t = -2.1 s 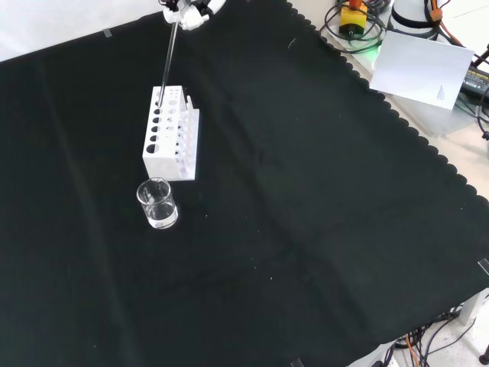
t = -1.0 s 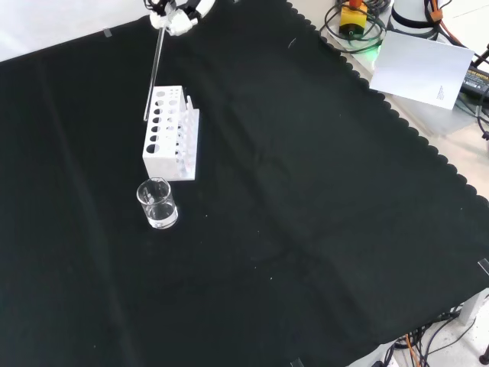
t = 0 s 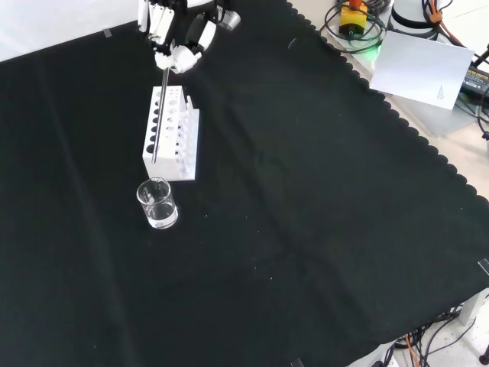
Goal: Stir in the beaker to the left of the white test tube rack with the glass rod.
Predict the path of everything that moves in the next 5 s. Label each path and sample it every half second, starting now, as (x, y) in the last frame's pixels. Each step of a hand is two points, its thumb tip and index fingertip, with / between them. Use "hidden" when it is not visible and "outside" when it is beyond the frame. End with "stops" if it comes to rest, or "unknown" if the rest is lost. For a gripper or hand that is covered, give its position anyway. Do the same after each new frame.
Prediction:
glass rod: (161, 108) (158, 127) (157, 145) (155, 152) (155, 158) (154, 163) (153, 167) (149, 171) (149, 164) (158, 163) (158, 162)
five-fingered robot hand: (175, 65)/(164, 62) (169, 85)/(157, 83) (166, 102)/(154, 103) (163, 111)/(151, 112) (162, 119)/(149, 121) (161, 124)/(149, 127) (160, 132)/(148, 135) (155, 137)/(143, 140) (153, 127)/(141, 131) (164, 123)/(153, 127) (165, 122)/(154, 126)

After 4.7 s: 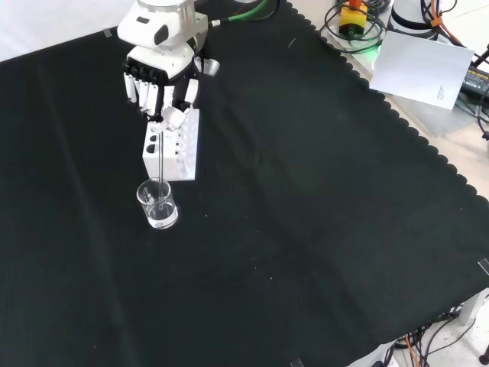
glass rod: (161, 164) (156, 161) (152, 159) (149, 161) (149, 167) (150, 168) (155, 163) (156, 161) (151, 162) (148, 164) (153, 168)
five-fingered robot hand: (169, 123)/(157, 127) (163, 121)/(151, 125) (157, 119)/(145, 123) (154, 123)/(142, 128) (153, 131)/(142, 136) (155, 133)/(144, 138) (161, 125)/(149, 130) (162, 122)/(150, 126) (156, 124)/(145, 128) (153, 127)/(141, 131) (159, 131)/(148, 136)

